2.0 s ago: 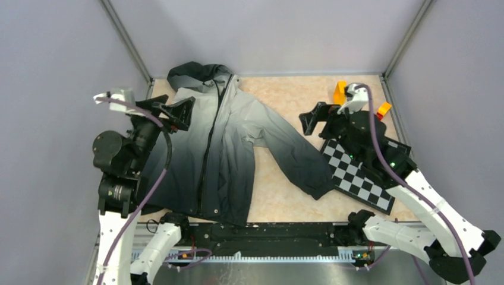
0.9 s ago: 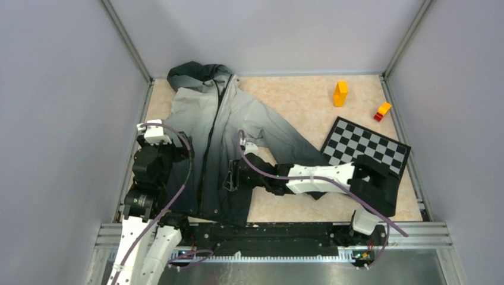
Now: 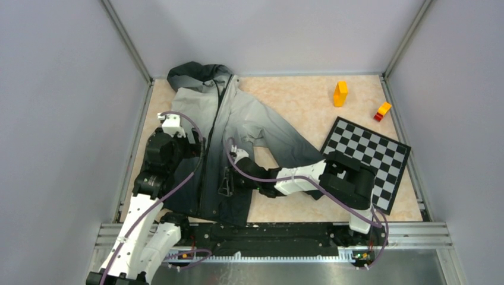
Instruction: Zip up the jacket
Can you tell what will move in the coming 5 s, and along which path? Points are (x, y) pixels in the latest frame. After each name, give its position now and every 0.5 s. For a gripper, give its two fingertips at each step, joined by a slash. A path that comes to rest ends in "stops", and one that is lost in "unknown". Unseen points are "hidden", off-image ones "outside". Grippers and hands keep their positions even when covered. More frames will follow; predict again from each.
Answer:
robot's left gripper: (182, 138)/(204, 138) (196, 145)/(216, 146) (207, 161)/(216, 160) (206, 163)/(214, 163) (214, 164)/(215, 164) (218, 159)/(218, 159) (220, 156)/(220, 156) (221, 156)/(221, 156) (216, 157)/(225, 157) (216, 169)/(221, 168) (217, 174)/(223, 172)
robot's right gripper: (220, 191)/(225, 190) (228, 191)/(228, 191) (229, 189)/(230, 189) (231, 188)/(231, 188) (231, 186)/(234, 185) (217, 177)/(232, 166) (215, 179)/(229, 175) (216, 181)/(220, 180) (221, 178)/(221, 177) stops

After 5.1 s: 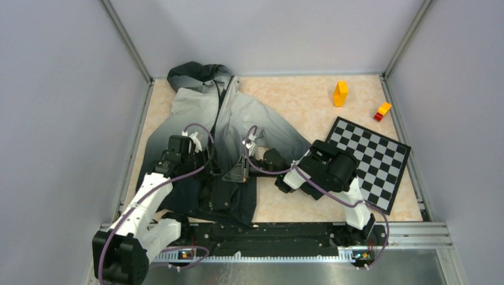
robot's left gripper: (216, 174)/(223, 172) (211, 177)/(220, 174) (216, 178)/(220, 176) (222, 176)/(222, 176) (224, 172)/(224, 172) (225, 170)/(225, 170) (226, 168)/(226, 168) (226, 166)/(226, 166) (201, 158)/(213, 155) (202, 177)/(212, 175) (192, 176)/(203, 176)
robot's right gripper: (222, 178)/(222, 178) (222, 178)/(222, 178) (222, 178)/(222, 178) (226, 177)/(228, 176) (225, 179)/(232, 173) (220, 185)/(228, 181) (218, 181)/(226, 179) (220, 180)/(220, 179) (225, 186)/(225, 185) (227, 183)/(227, 183) (228, 181)/(228, 180)

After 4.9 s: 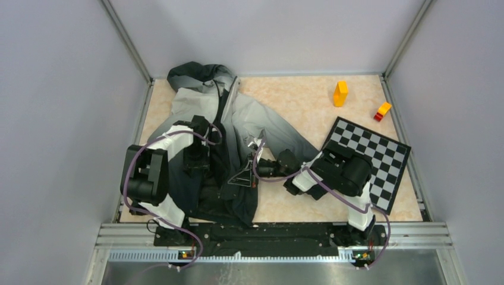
robot's left gripper: (192, 176)/(204, 175) (196, 172)/(196, 172) (193, 141)/(194, 141) (191, 158)/(201, 155) (204, 176)/(212, 174) (202, 177)/(210, 176) (205, 176)/(207, 176) (205, 164)/(205, 164) (217, 155)/(217, 155) (224, 162)/(224, 162) (226, 166)/(226, 166)
robot's right gripper: (227, 181)/(227, 180) (228, 180)/(228, 180) (230, 174)/(230, 174) (233, 170)/(233, 170) (233, 170)/(233, 170) (233, 170)/(233, 170) (233, 170)/(233, 170) (232, 173)/(232, 173) (233, 181)/(233, 180) (239, 177)/(239, 177) (242, 169)/(242, 168)

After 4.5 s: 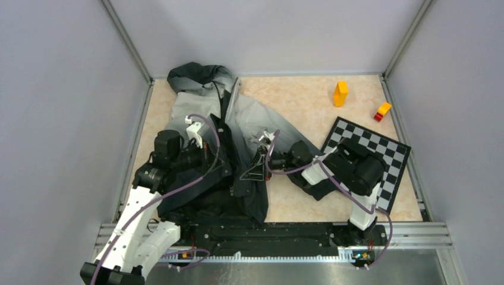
robot's left gripper: (224, 162)/(224, 162) (226, 166)/(226, 166) (228, 167)/(228, 167) (229, 168)/(229, 168) (228, 168)/(228, 168) (219, 167)/(219, 167) (221, 183)/(228, 182) (229, 190)/(238, 184) (231, 194)/(239, 188) (234, 193)/(241, 188) (227, 190)/(227, 190)
robot's right gripper: (239, 177)/(239, 176) (243, 168)/(243, 168) (243, 168)/(243, 167) (243, 166)/(243, 166) (239, 170)/(239, 169) (245, 167)/(246, 167) (247, 162)/(247, 162) stops

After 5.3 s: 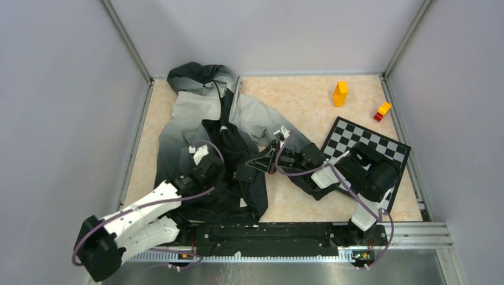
robot's left gripper: (224, 182)/(224, 182) (228, 170)/(228, 170) stops
robot's right gripper: (245, 162)/(245, 161) (239, 171)/(239, 171) (241, 175)/(241, 174) (242, 172)/(242, 172) stops

